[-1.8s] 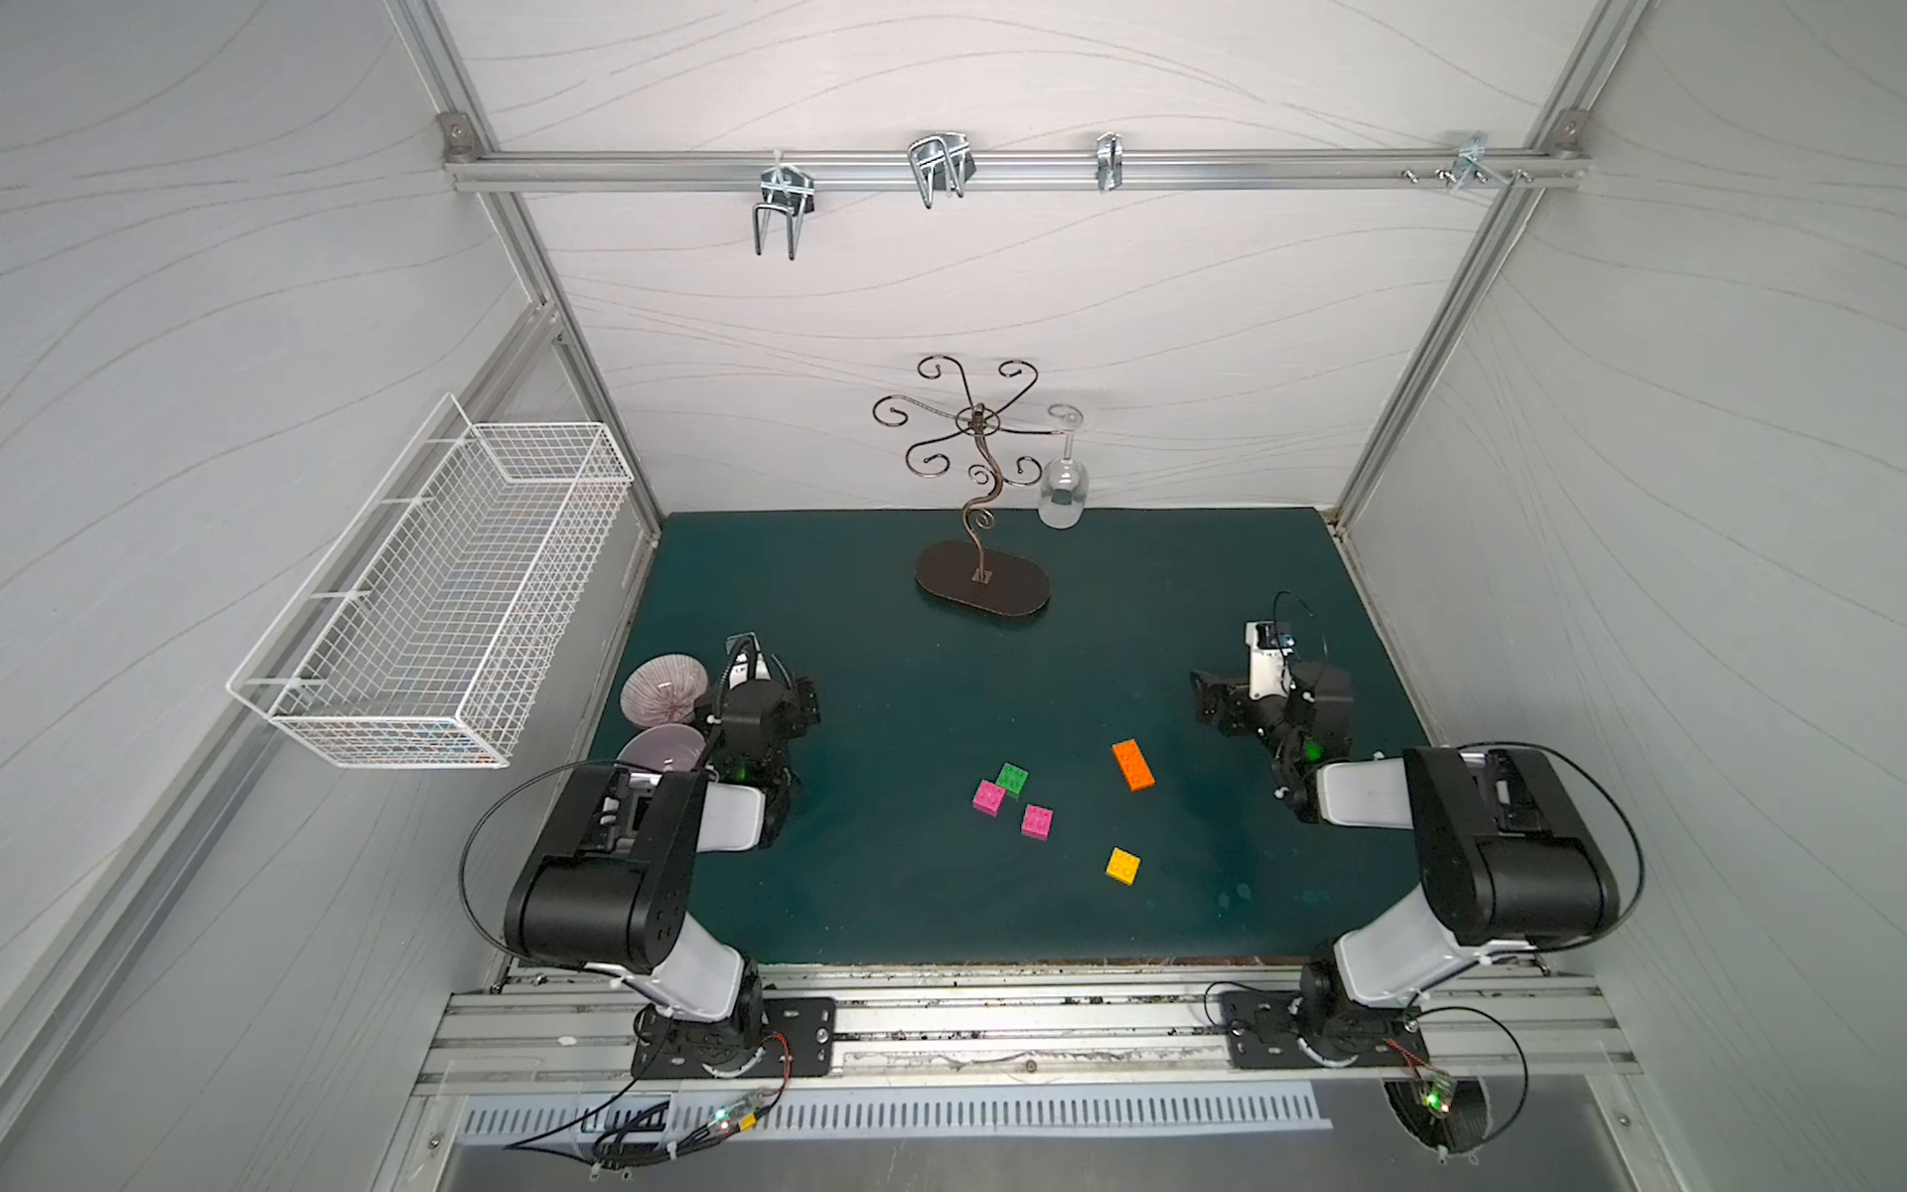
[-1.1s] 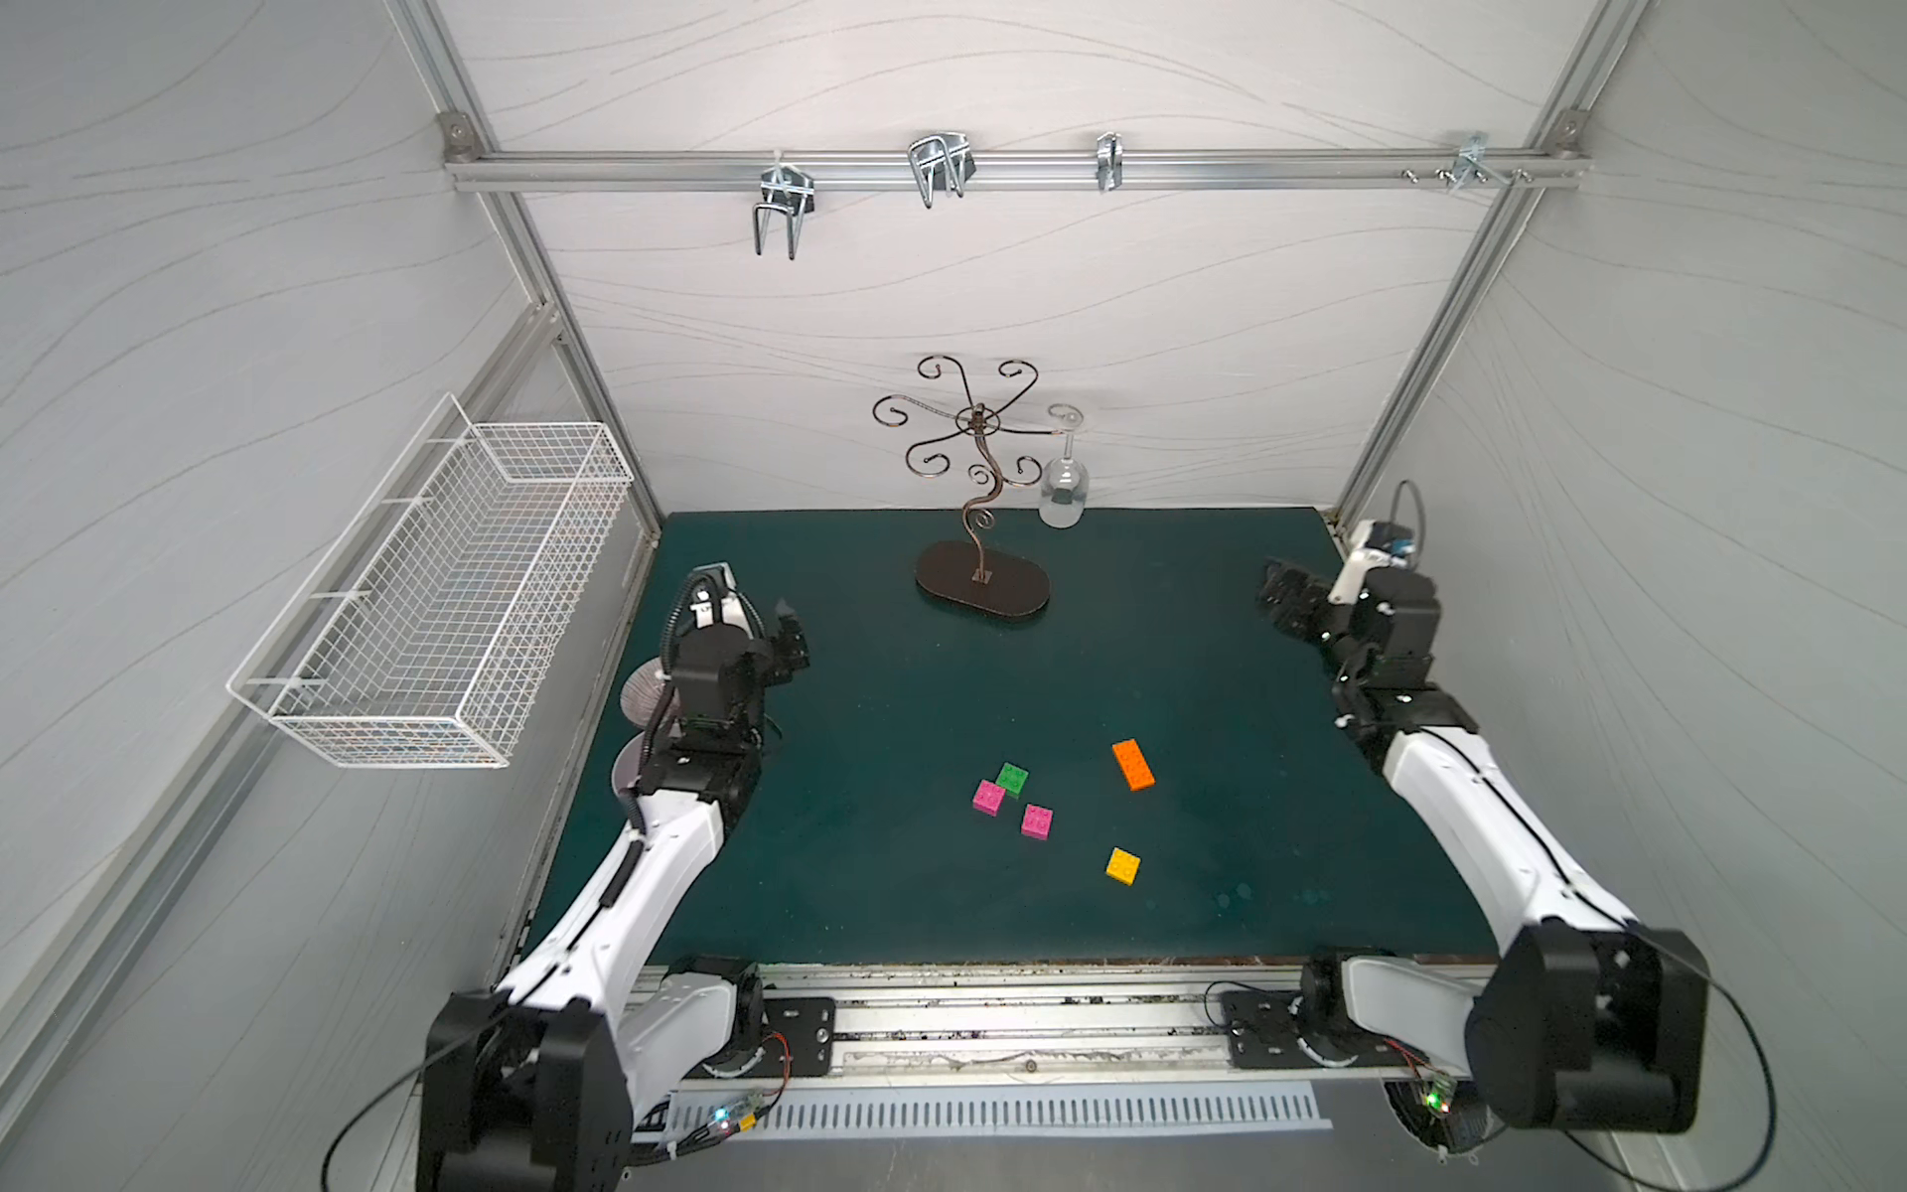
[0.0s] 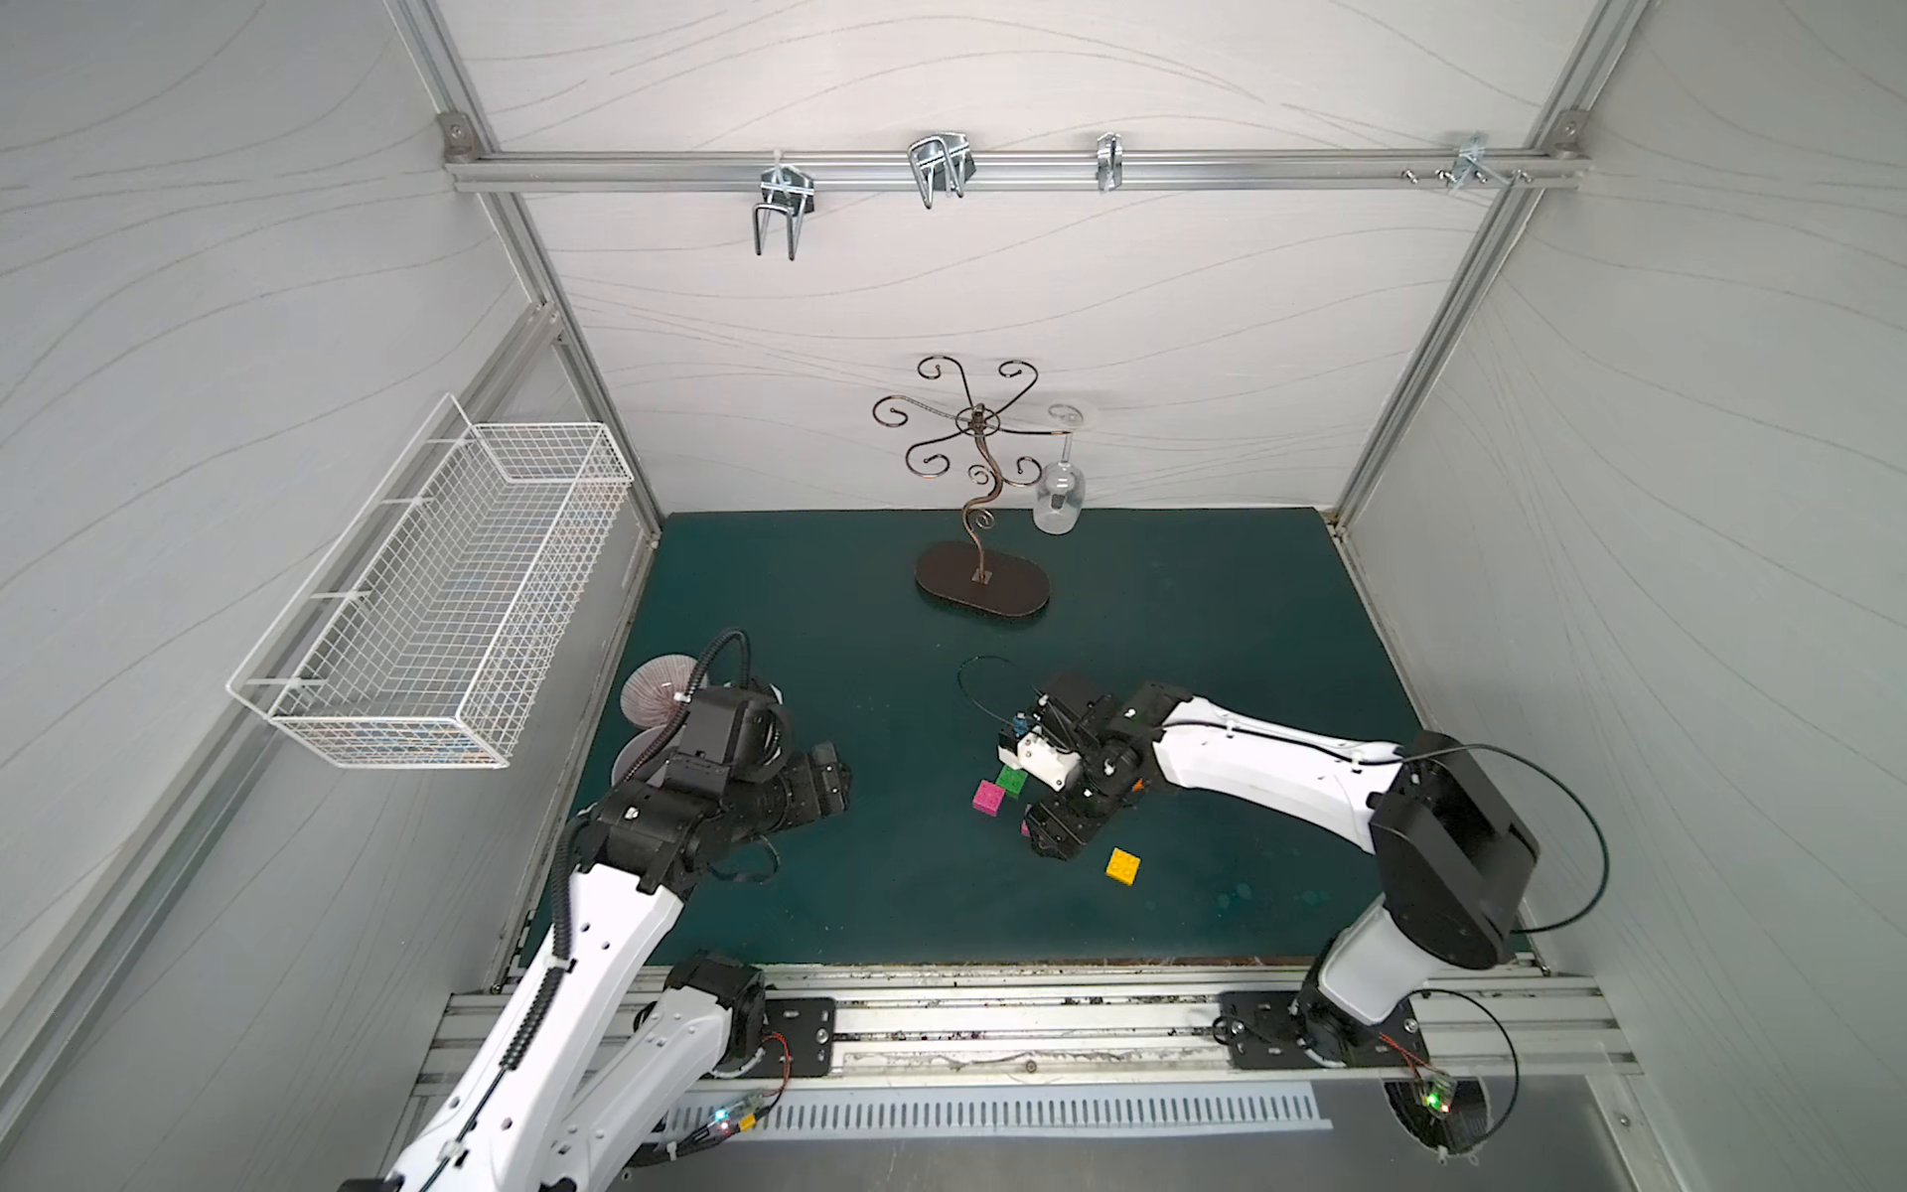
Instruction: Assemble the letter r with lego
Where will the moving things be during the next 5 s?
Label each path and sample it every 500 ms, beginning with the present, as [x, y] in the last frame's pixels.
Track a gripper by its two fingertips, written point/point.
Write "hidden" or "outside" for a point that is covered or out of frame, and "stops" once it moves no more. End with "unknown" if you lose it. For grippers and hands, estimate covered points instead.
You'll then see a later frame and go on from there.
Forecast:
right gripper: [1058, 855]/[1031, 831] [1034, 837]/[1010, 817] [1033, 826]/[1008, 806] [1032, 816]/[1006, 795] [1031, 805]/[1004, 784] [1005, 818]/[982, 797] [998, 817]/[981, 793] [1009, 808]/[999, 778] stops

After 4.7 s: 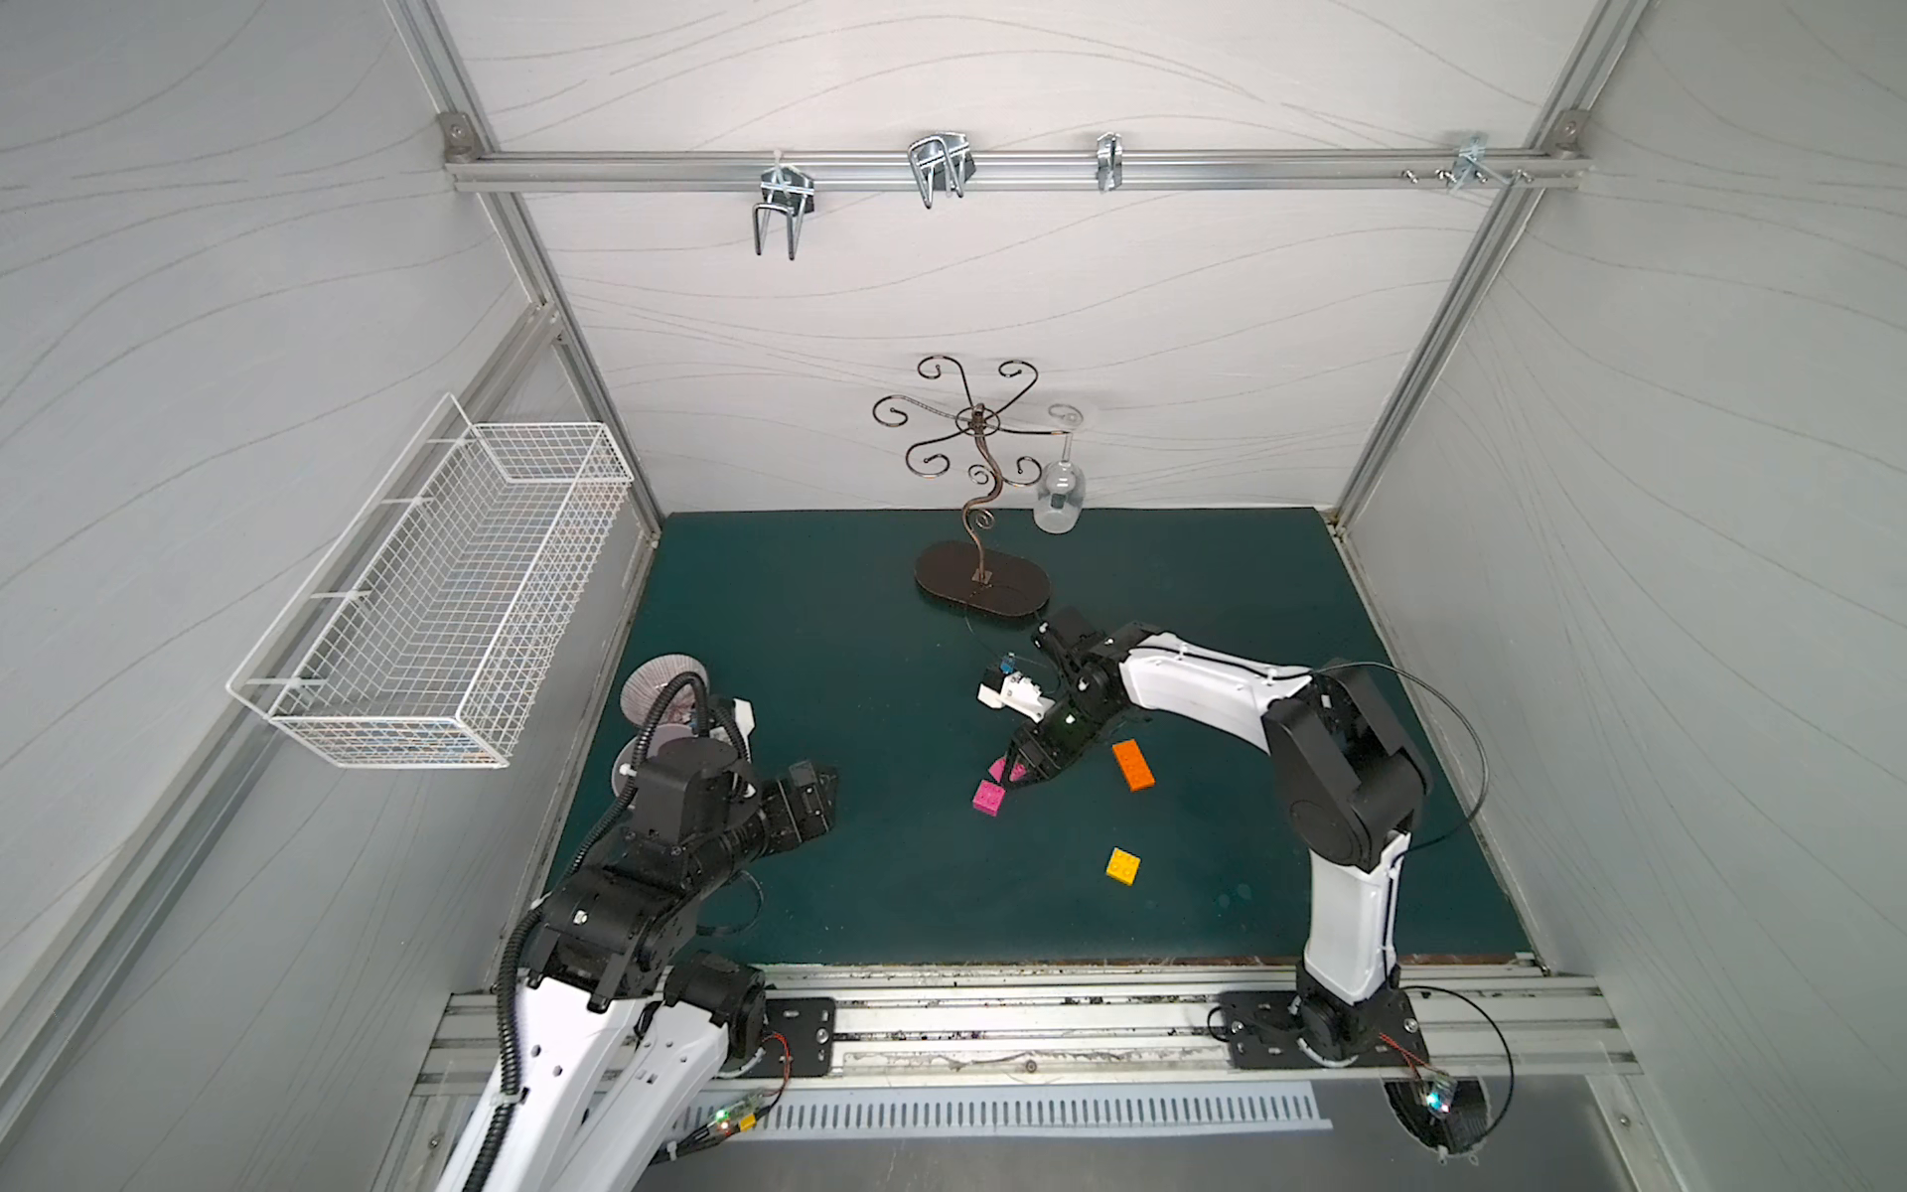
right gripper: [1013, 787]/[1004, 757] [1010, 814]/[992, 787] [1007, 813]/[988, 787] [1004, 812]/[984, 787] [1001, 811]/[980, 787] [1001, 811]/[980, 787] [995, 813]/[972, 791] [995, 820]/[968, 797] [1005, 803]/[978, 777] [1126, 799]/[1096, 781] [1156, 754]/[1117, 757]

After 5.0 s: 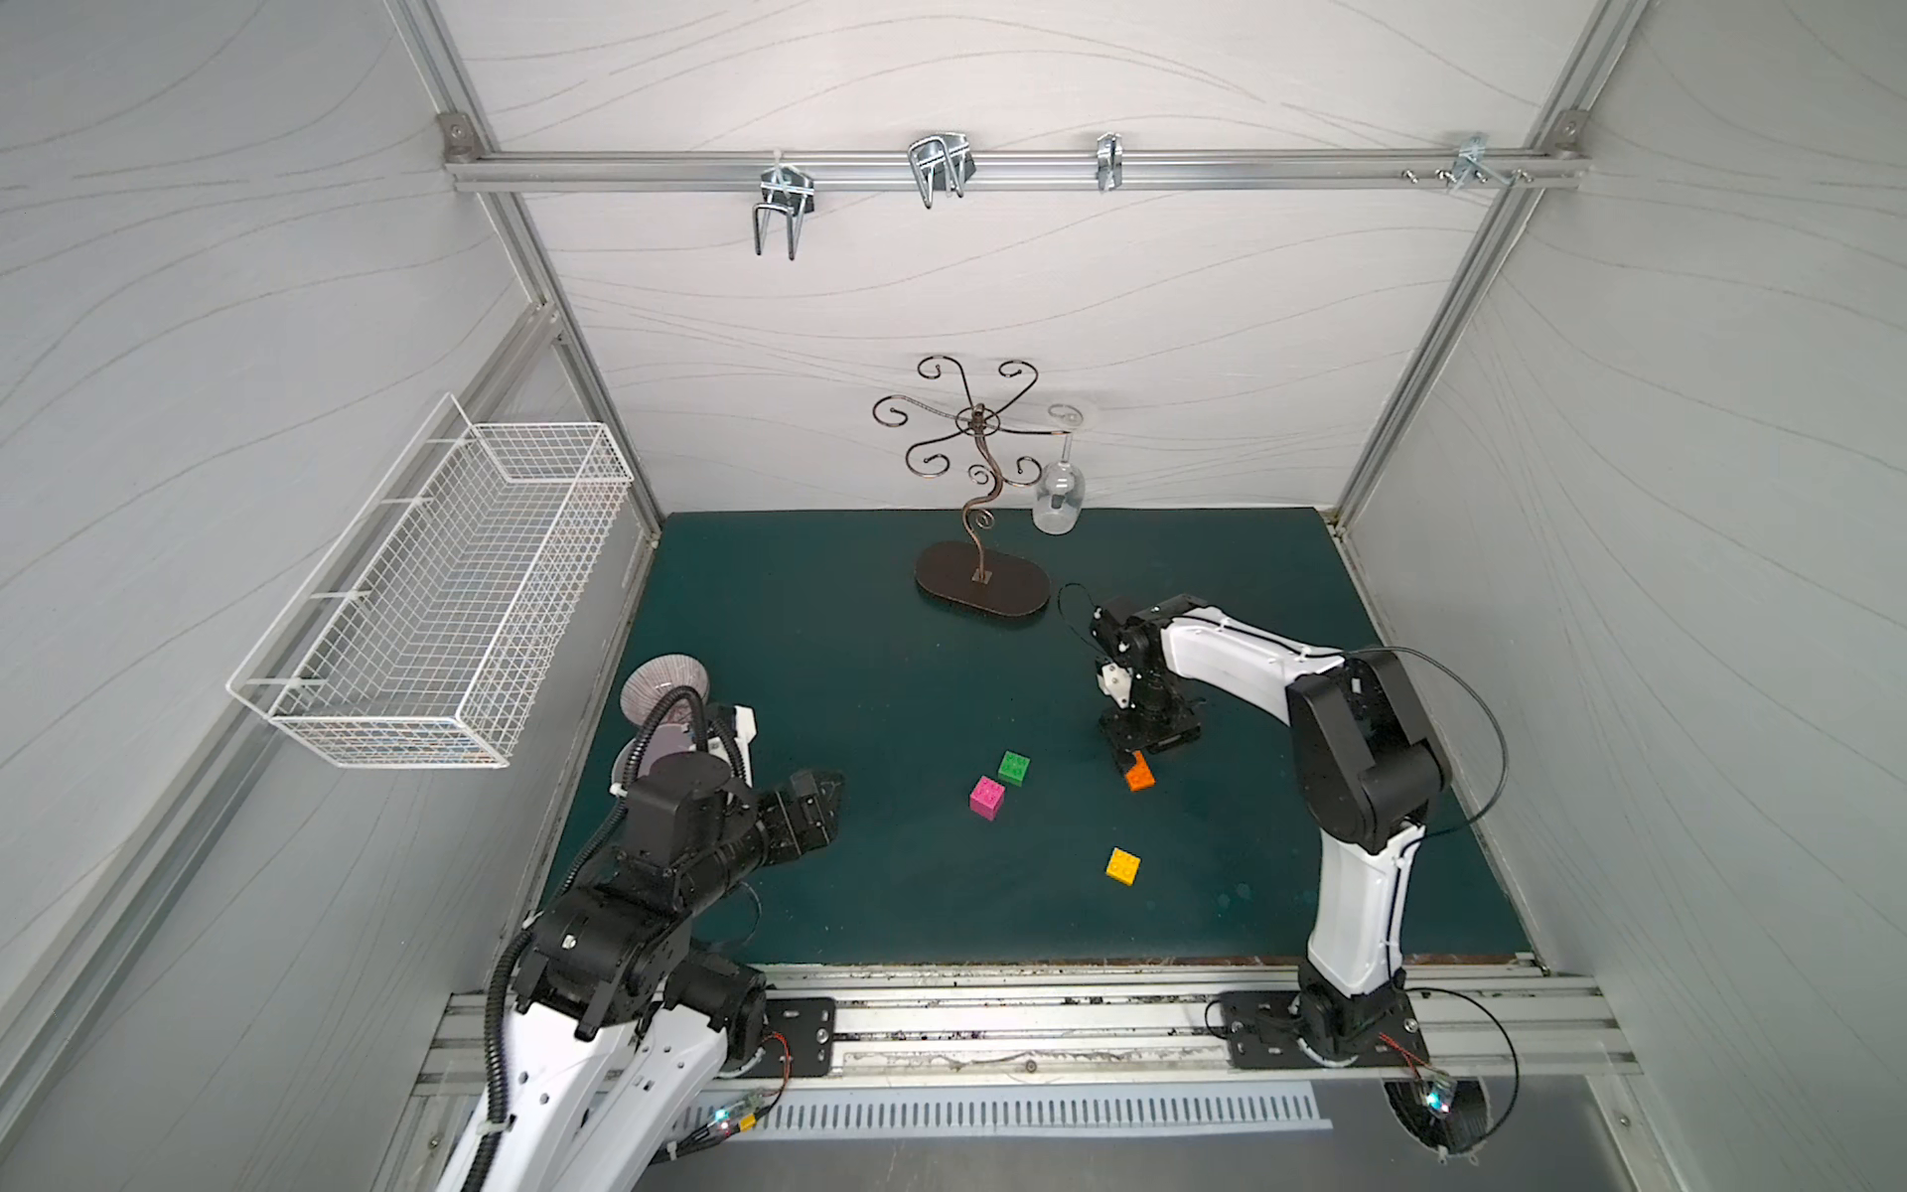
long orange lego brick: [1132, 763] [1132, 763] [1132, 766] [1125, 781] [1100, 829] [1093, 856] [1090, 863] [1088, 846] [1095, 842] stops
right gripper: [1156, 754]/[1117, 757] [1150, 748]/[1117, 757] [1150, 758]/[1120, 766] [1143, 774]/[1111, 784] [1115, 832]/[1092, 838] [1100, 870]/[1098, 848] [1093, 881]/[1099, 848] [1089, 862]/[1099, 831] [1093, 857]/[1105, 827] stops

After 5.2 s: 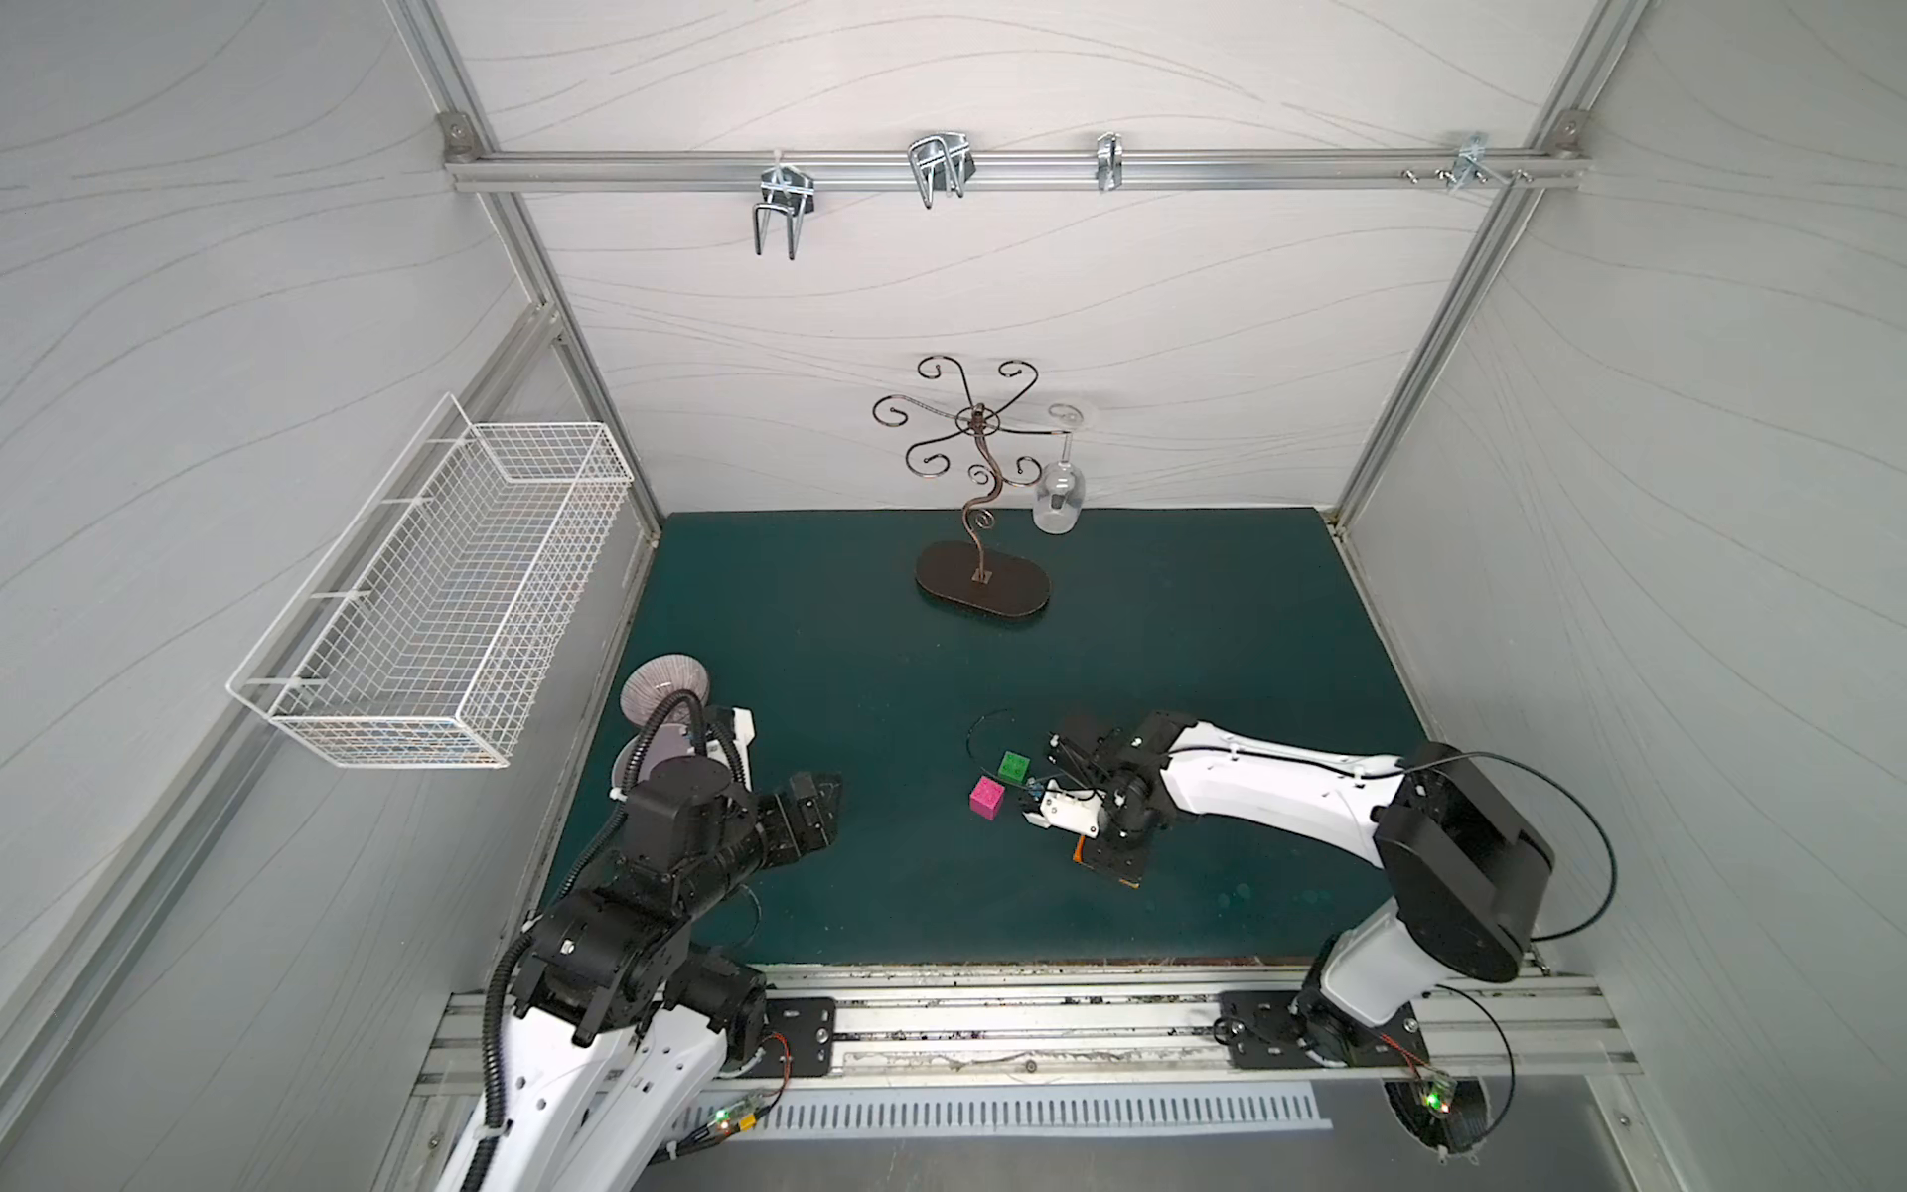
right gripper: [1102, 870]/[1114, 840] [1102, 868]/[1114, 838] [1102, 864]/[1114, 834] [1102, 865]/[1114, 835] [1102, 867]/[1114, 837] [1105, 870]/[1117, 840] [1107, 870]/[1119, 840] [1108, 855]/[1120, 825] [1119, 826]/[1118, 799] [1144, 837]/[1113, 818] [1136, 854]/[1107, 845]

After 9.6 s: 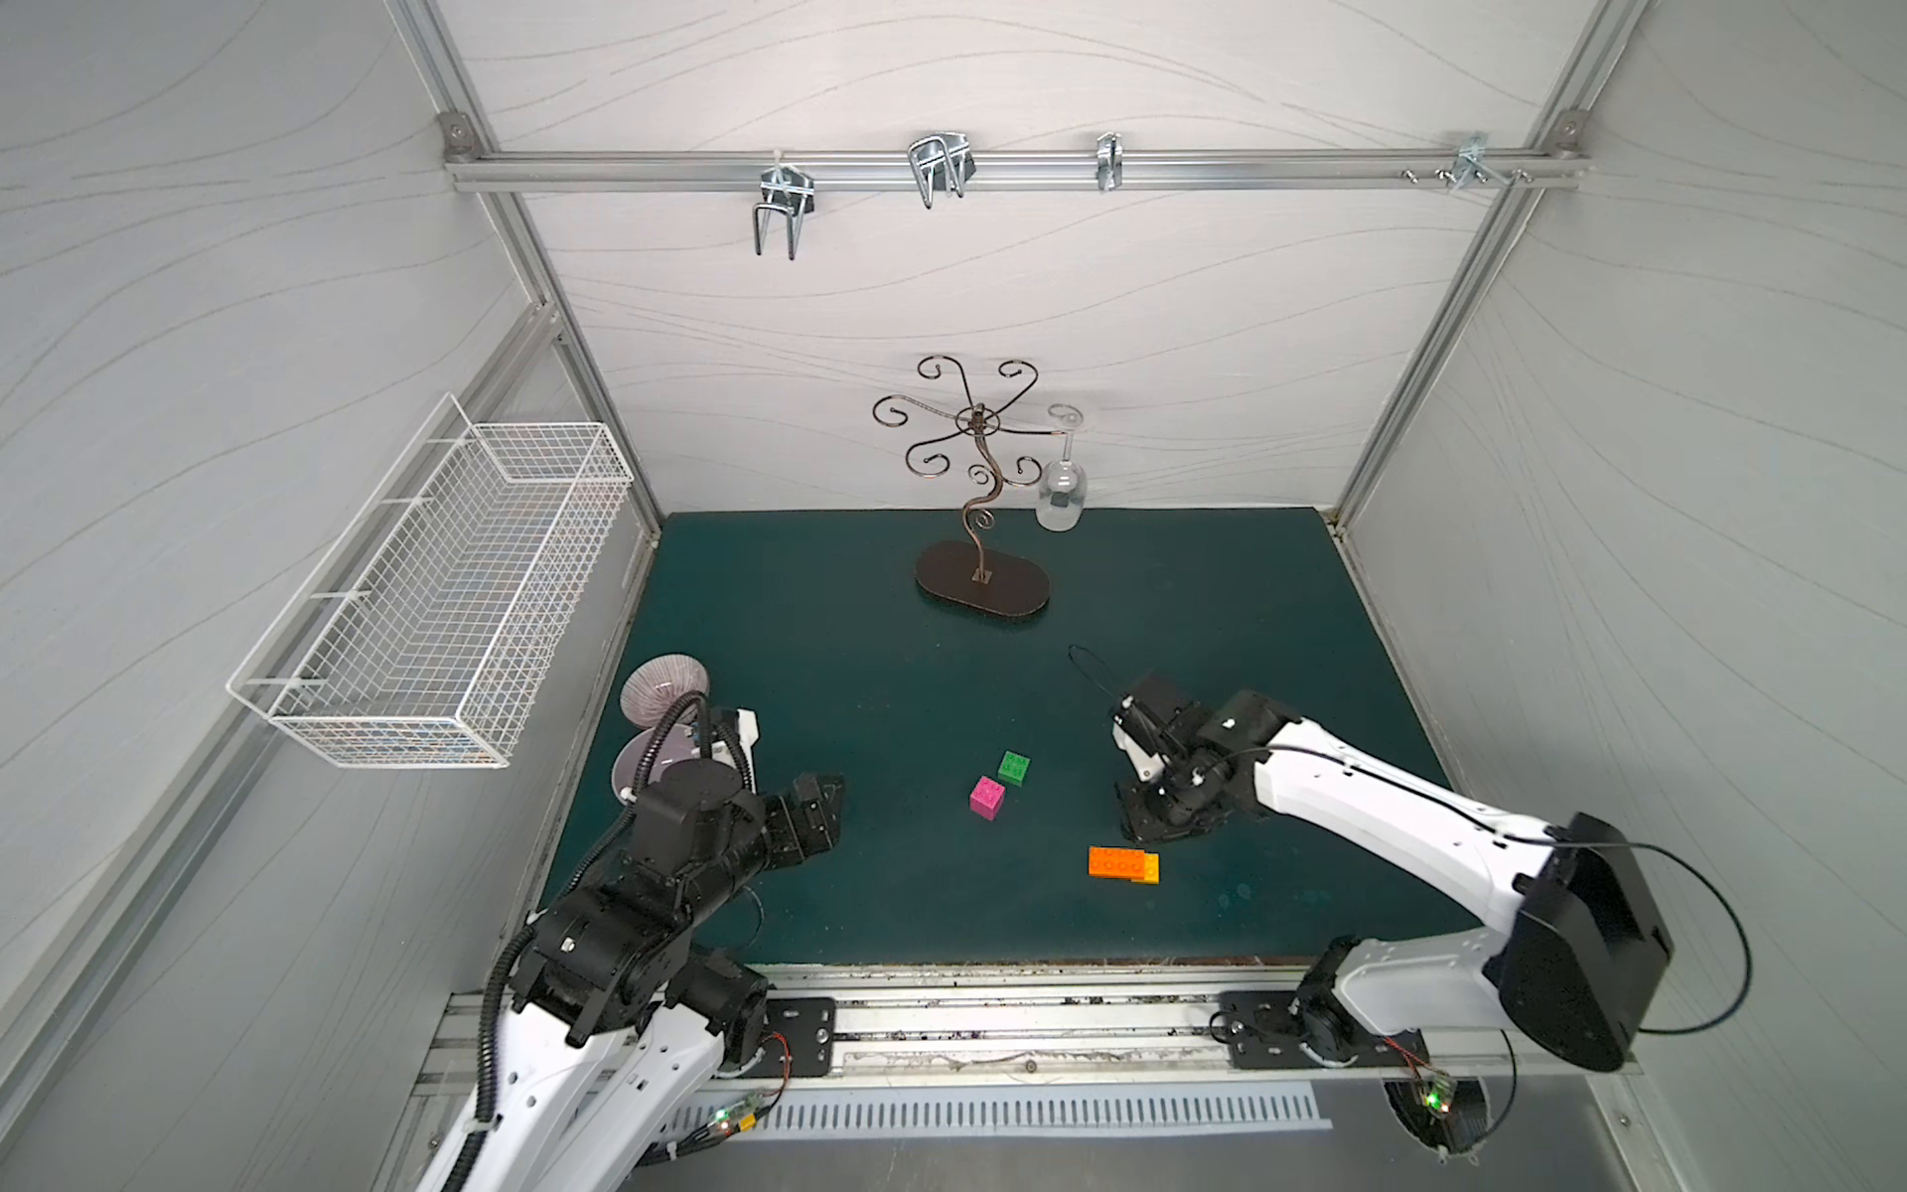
long orange lego brick: [1117, 864] [1117, 864] [1117, 864] [1117, 864] [1117, 864] [1117, 863] [1117, 861] [1112, 839] [1071, 793] [1036, 761] [1030, 747]
yellow lego brick: [1144, 867] hidden hidden hidden hidden hidden hidden hidden [1085, 793] [1061, 773] [1050, 761]
left gripper: [837, 778]/[837, 828] [837, 779]/[836, 832] [837, 781]/[834, 834] [834, 781]/[833, 835] [831, 784]/[828, 837] [831, 784]/[828, 837] [831, 784]/[828, 837] [833, 784]/[830, 837] [856, 742]/[868, 783] [862, 679]/[878, 708] [866, 676]/[860, 707]
right gripper: [1156, 840]/[1126, 837] [1151, 873]/[1141, 847] [1144, 898]/[1150, 854] [1130, 890]/[1133, 849] [1120, 884]/[1123, 846] [1120, 881]/[1123, 846] [1120, 879]/[1123, 846] [1115, 856]/[1120, 824] [1079, 811]/[1087, 778] [1045, 779]/[1054, 748] [1032, 765]/[1044, 735]

